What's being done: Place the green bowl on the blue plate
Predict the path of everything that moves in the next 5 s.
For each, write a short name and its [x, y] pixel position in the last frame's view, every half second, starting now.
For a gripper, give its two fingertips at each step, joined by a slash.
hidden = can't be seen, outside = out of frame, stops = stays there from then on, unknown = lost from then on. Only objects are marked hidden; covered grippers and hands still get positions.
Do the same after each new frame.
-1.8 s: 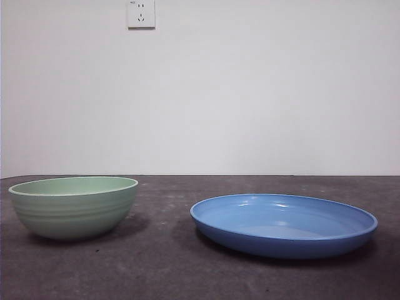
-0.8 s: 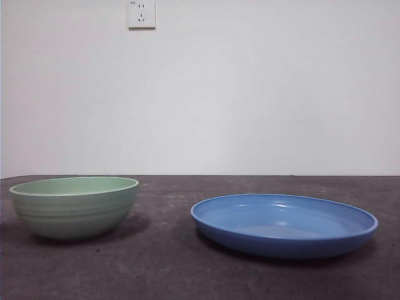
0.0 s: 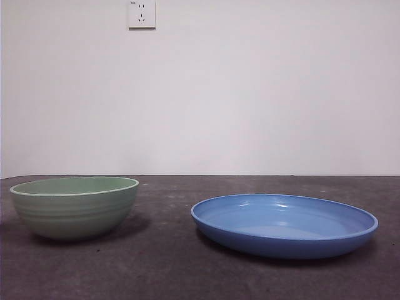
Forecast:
green bowl: [74, 208] [74, 208] [74, 208] [74, 208] [74, 208] [74, 207] [110, 174] [237, 155] [273, 194] [275, 205] [275, 205]
left gripper: outside outside [35, 22]/[0, 62] [72, 96]/[9, 130] [62, 183]/[2, 210] [36, 217]/[27, 220] [70, 170]/[64, 173] [198, 157]/[193, 160] [229, 192]/[224, 195] [253, 185]/[213, 197] outside

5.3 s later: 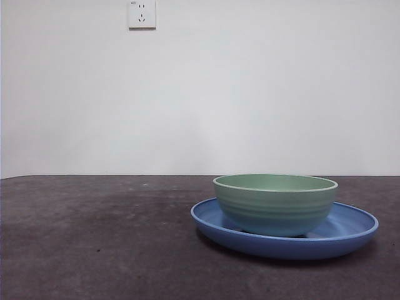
green bowl: [275, 205] [275, 205] [275, 205] [275, 205] [275, 205] [275, 205] [275, 205] [275, 205] [276, 205] [276, 204] [247, 182]
blue plate: [284, 226] [284, 226] [284, 226] [284, 226] [284, 226] [284, 226] [284, 226] [284, 226] [285, 226] [285, 225] [255, 203]
right gripper: outside outside outside outside [353, 23]/[399, 50] [354, 126]/[394, 154] [347, 178]/[379, 200] [338, 203]/[364, 214] [336, 219]/[353, 220] [341, 220]/[347, 222] [312, 197]/[317, 199]

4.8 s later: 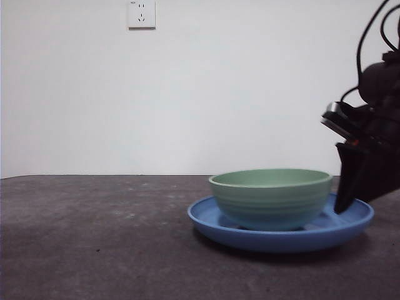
green bowl: [271, 199] [217, 162] [179, 163] [175, 198] [178, 201] stops
blue plate: [281, 221] [223, 182] [182, 184] [180, 219] stops
right gripper: [337, 212]/[342, 214] [282, 178]/[287, 180] [246, 183]/[251, 184] [246, 212]/[252, 214] [242, 199]/[264, 210] [262, 94]/[296, 115] outside outside outside outside outside

